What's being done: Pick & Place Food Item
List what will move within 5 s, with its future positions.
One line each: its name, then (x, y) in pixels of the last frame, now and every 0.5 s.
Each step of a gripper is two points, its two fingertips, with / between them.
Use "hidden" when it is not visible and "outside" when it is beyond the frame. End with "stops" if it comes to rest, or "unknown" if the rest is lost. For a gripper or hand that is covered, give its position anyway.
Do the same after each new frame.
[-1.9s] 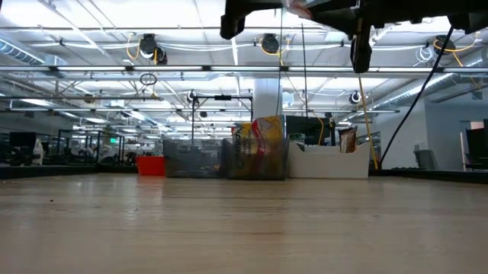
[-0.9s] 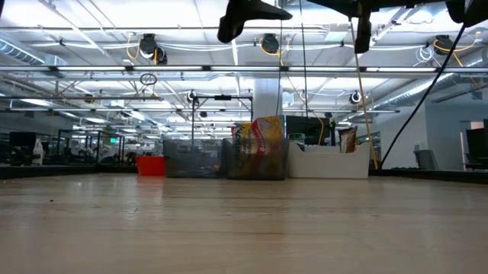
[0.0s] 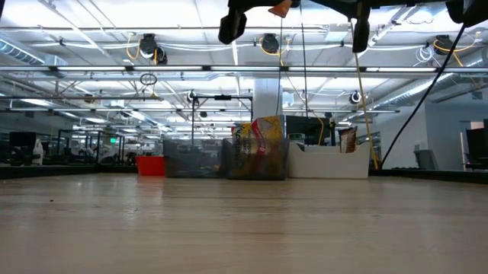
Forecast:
metal spoon with orange handle: (286, 2) (271, 14) (215, 53) (199, 99) (202, 115) (204, 131) (204, 141) (203, 145) (205, 144) (199, 153) (194, 161)
robot's left gripper: (295, 1)/(295, 0) (279, 15)/(279, 14) (211, 59)/(211, 59) (195, 111)/(195, 110) (198, 129)/(198, 129) (197, 132)/(197, 132) (196, 149)/(196, 149) (190, 160)/(190, 159) (196, 154)/(197, 153) (197, 147)/(202, 144) (199, 132)/(204, 128)
robot's right gripper: outside outside/(308, 7) (316, 8)/(321, 27) (311, 28)/(319, 44) (311, 32)/(319, 48) (311, 34)/(319, 50) (310, 33)/(318, 49) (310, 36)/(318, 52) stops

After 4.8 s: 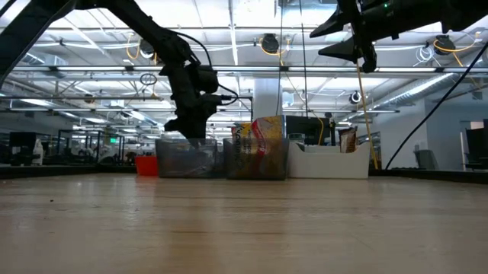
robot's left gripper: (196, 147)/(202, 144) (197, 78)/(201, 72) (128, 14)/(128, 2) (51, 9)/outside (27, 47)/(26, 33) outside outside outside outside outside outside
robot's right gripper: (310, 37)/(318, 53) (310, 39)/(319, 54) (310, 39)/(318, 54) (307, 40)/(314, 59) (309, 28)/(312, 51) outside/(330, 31) (327, 32)/(331, 60) (314, 37)/(319, 64) stops

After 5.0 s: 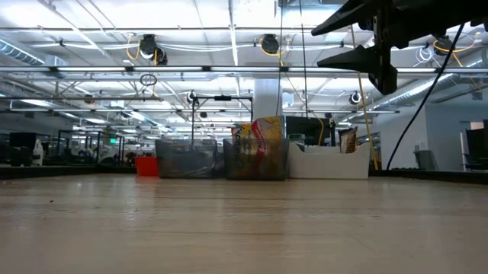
seasoning bottle with purple label: hidden hidden hidden hidden hidden hidden (9, 42) (69, 21) (150, 9) (191, 14) (210, 19)
robot's left gripper: outside outside outside outside outside outside outside (58, 41)/(59, 13) (153, 26)/outside (188, 38)/(188, 13) (212, 37)/(212, 12)
robot's right gripper: (312, 38)/(318, 66) (303, 49)/(311, 74) (300, 51)/(308, 76) (300, 50)/(308, 76) (300, 50)/(308, 76) (300, 50)/(308, 76) (300, 50)/(307, 76) outside/(294, 26) outside/(262, 1) outside/(224, 16) outside/(209, 18)

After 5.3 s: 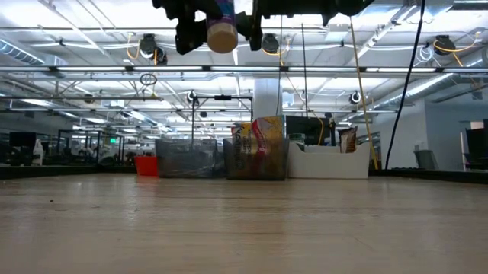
seasoning bottle with purple label: (220, 18) (221, 21) (219, 23) (220, 23) (224, 23) (229, 22) (262, 34) (303, 49) (320, 93) (322, 111) (323, 129)
robot's left gripper: (219, 41)/(220, 17) (219, 44)/(220, 20) (216, 48)/(217, 25) (215, 47)/(216, 23) (216, 48)/(217, 22) (216, 50)/(216, 13) (203, 39)/(202, 5) (180, 28)/(181, 2) (184, 28)/(186, 5) (188, 36)/(193, 14) (196, 41)/(202, 20)
robot's right gripper: outside/(210, 19) outside/(210, 21) outside/(211, 21) outside/(210, 20) outside/(210, 19) outside/(217, 17) (242, 5)/(246, 24) (287, 30)/(295, 40) (307, 73)/(317, 79) (323, 97)/(334, 101) (315, 111)/(326, 114)

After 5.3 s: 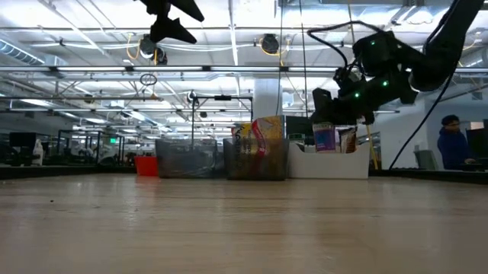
seasoning bottle with purple label: (324, 140) (324, 148) (324, 152) (326, 155) stops
robot's left gripper: (197, 42)/(203, 21) (197, 43)/(203, 21) (197, 43)/(203, 22) (197, 43)/(203, 22) (197, 43)/(203, 22) (197, 42)/(203, 22) (198, 44)/(204, 25) outside outside outside outside
robot's right gripper: (312, 120)/(324, 122) (310, 131)/(322, 133) (313, 135)/(325, 137) (313, 136)/(325, 137) (311, 136)/(326, 137) (309, 125)/(324, 125) (322, 89)/(335, 87) (326, 4)/(331, 9) outside (386, 15)/(386, 15) (377, 38)/(377, 38)

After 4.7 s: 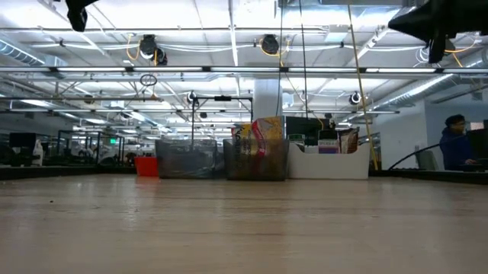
robot's left gripper: outside outside outside outside (119, 33)/(116, 25) (129, 59)/(128, 52) (129, 73)/(129, 66) (130, 93)/(131, 87) stops
robot's right gripper: (387, 24)/(387, 24) (373, 45)/(373, 45) (371, 59)/(371, 59) (373, 98)/(373, 98) (373, 101)/(373, 101) (372, 96)/(372, 96) stops

